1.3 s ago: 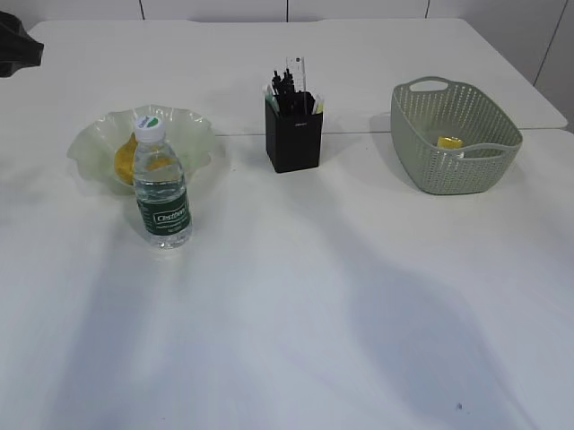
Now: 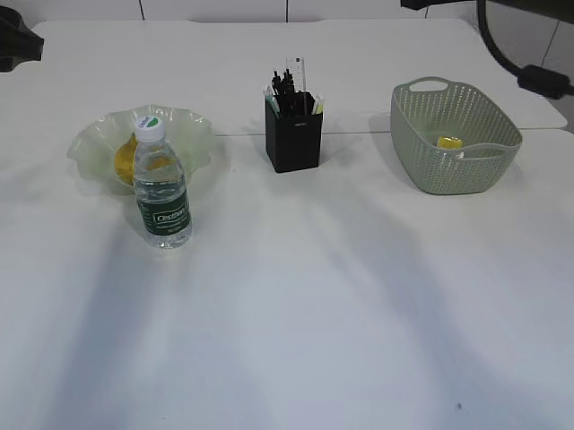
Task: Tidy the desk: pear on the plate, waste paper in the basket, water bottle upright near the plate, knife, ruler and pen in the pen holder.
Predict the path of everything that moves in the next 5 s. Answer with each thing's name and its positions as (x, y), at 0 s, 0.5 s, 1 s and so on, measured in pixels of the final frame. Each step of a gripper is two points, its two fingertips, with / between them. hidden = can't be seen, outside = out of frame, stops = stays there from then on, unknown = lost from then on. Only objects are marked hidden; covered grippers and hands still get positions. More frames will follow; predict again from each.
robot's left gripper: (3, 39)/(34, 46) (4, 30)/(35, 38) (4, 19)/(34, 26) outside/(24, 19) outside outside outside stops

